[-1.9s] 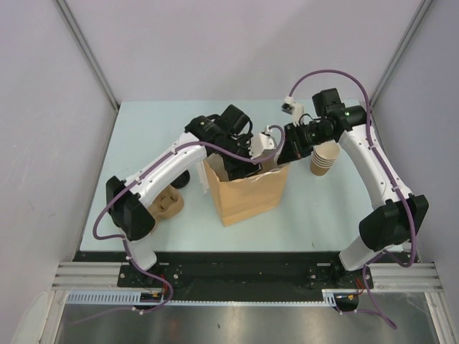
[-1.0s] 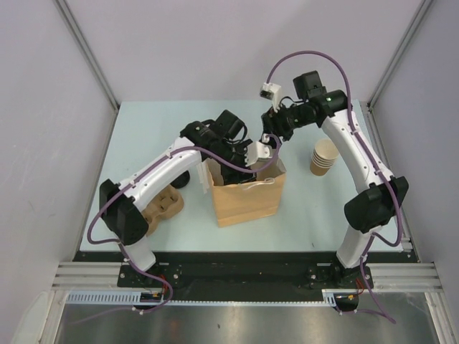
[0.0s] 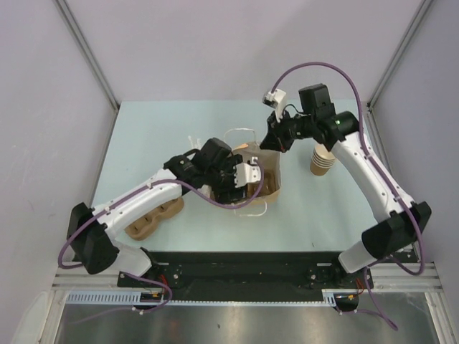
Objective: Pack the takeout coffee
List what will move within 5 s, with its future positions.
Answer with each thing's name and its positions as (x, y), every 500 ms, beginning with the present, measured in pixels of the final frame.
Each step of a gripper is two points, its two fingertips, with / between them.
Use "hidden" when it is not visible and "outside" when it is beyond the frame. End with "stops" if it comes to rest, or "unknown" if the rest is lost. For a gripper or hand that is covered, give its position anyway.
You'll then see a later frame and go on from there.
brown paper bag: (247, 176) (244, 186) (243, 191) (244, 194) (238, 194) (239, 198) (240, 197) (240, 202) stops
robot's left gripper: (233, 176)/(236, 198) (232, 180)/(235, 202) (235, 183)/(237, 206) (240, 186)/(240, 209) (249, 182)/(249, 205) (251, 189)/(250, 212) (250, 189)/(250, 212) (247, 194)/(246, 217) (247, 194)/(246, 217) (248, 193)/(248, 216) (249, 192)/(250, 215)
robot's right gripper: (261, 146)/(261, 146) (260, 159)/(260, 159) (260, 162)/(260, 162) (256, 167)/(256, 167) (256, 170)/(256, 170) (258, 174)/(258, 174) (258, 173)/(258, 173) (259, 175)/(261, 171) (259, 182)/(259, 181) stops

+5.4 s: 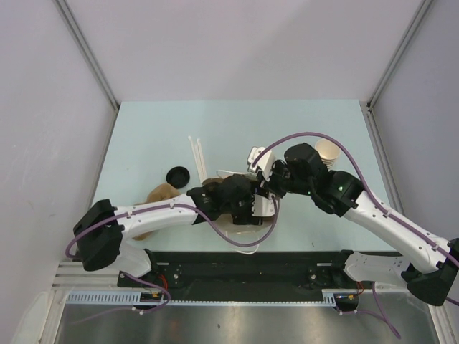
brown paper bag: (241, 204) (243, 196) (244, 184) (243, 181) (243, 180) (243, 180) (242, 180) (243, 179) (243, 179) (249, 172) (256, 164)
coffee cup with black lid: hidden hidden hidden hidden hidden hidden (250, 189) (250, 188) (251, 186) (257, 181) hidden
robot's left gripper: (251, 192)/(252, 214) (253, 190)/(253, 212) (255, 186)/(255, 207) (254, 185)/(255, 205) (254, 183)/(255, 203) (254, 182)/(255, 203) (251, 180)/(254, 200) (252, 171)/(255, 196) (254, 162)/(258, 188) (250, 139)/(257, 166) (233, 111)/(248, 133)
robot's right gripper: (259, 181)/(259, 181) (262, 176)/(262, 176) (266, 163)/(266, 163) (264, 158)/(264, 158) (263, 156)/(263, 156) (262, 157)/(262, 157) (264, 154)/(264, 154) (264, 154)/(264, 154) (265, 153)/(265, 153) (274, 151)/(274, 151) (284, 149)/(284, 149)

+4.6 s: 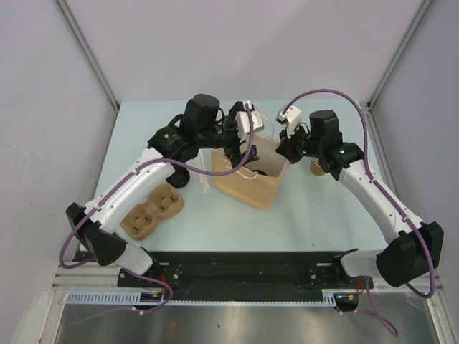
brown paper bag: (250, 171) (258, 162) (268, 153) (273, 150) stops
white wrapped straw: (196, 163) (196, 163) (196, 163) (196, 163) (196, 156) (196, 135) (196, 114) (207, 98) (239, 94) (246, 104) (252, 106)
coffee cup with black lid: (258, 180) hidden hidden (278, 166) stops
robot's left gripper: (250, 129)/(259, 157) (219, 104)/(239, 121) (184, 126)/(201, 124) (188, 148)/(196, 147) (190, 156)/(196, 156) (191, 154)/(193, 154) (191, 137)/(191, 137) (206, 85)/(206, 85) (240, 89)/(240, 89) (249, 102)/(249, 102) (252, 104)/(252, 104)
robot's right gripper: (276, 150)/(276, 150) (288, 147)/(288, 147) (299, 142)/(299, 142) (299, 139)/(301, 139) (295, 139)/(305, 137) (297, 134)/(311, 131) (301, 108)/(322, 102) (289, 90)/(309, 81) (251, 83)/(261, 73) (249, 80)/(257, 71) (256, 80)/(256, 80)

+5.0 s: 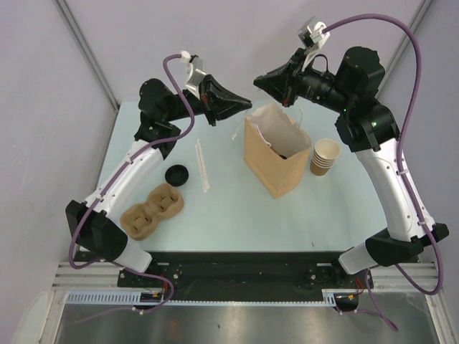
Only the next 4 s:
white wrapped straw: (249, 107) (281, 95) (286, 105) (275, 118) hidden hidden hidden hidden hidden
robot's left gripper: (252, 104)/(252, 104) (236, 72)/(243, 97) (222, 66)/(232, 85) (215, 74)/(227, 92) (210, 74)/(223, 91) (210, 75)/(223, 91) (209, 84)/(223, 97) (189, 91)/(207, 99) (172, 150)/(193, 154)
robot's right gripper: (256, 79)/(256, 79) (291, 59)/(291, 59) (301, 75)/(301, 75) (284, 86)/(284, 86) (276, 91)/(276, 91) (267, 111)/(285, 98) (278, 106)/(303, 90) (322, 94)/(352, 88) (324, 163)/(348, 162)

